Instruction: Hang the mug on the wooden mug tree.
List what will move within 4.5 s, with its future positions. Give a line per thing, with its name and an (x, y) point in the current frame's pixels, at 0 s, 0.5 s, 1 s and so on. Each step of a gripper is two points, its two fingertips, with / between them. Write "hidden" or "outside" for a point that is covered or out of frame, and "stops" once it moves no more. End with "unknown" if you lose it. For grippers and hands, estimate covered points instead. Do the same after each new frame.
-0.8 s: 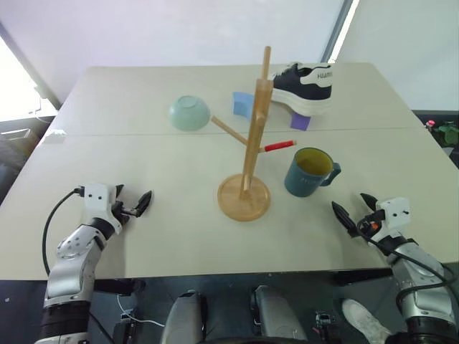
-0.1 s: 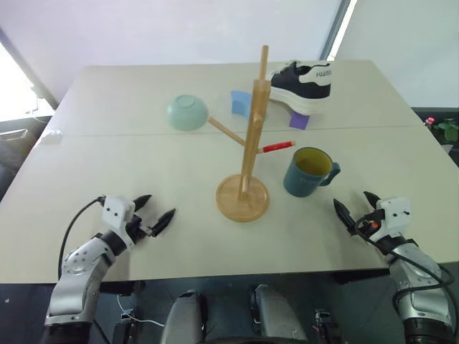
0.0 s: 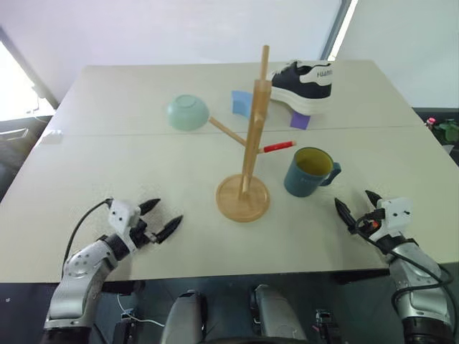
teal mug with yellow interior: (310, 172) (310, 172) (310, 172) (312, 173) (305, 184) (297, 182) (288, 167) (278, 173) (275, 176) (273, 174)
left gripper: (161, 199)/(183, 215) (199, 211)/(215, 240) (202, 209)/(217, 239) (202, 208)/(218, 238) (203, 204)/(218, 233) (209, 194)/(224, 224) (215, 180)/(229, 213) (215, 173)/(229, 206) (194, 168)/(214, 192) (169, 168)/(193, 181)
right gripper: (335, 198)/(365, 190) (329, 187)/(359, 180) (323, 179)/(350, 170) (324, 176)/(336, 171) (317, 172)/(323, 168) (307, 157)/(312, 152) (296, 142)/(298, 135) (280, 149)/(285, 130) (299, 147)/(312, 125) (317, 155)/(333, 143)

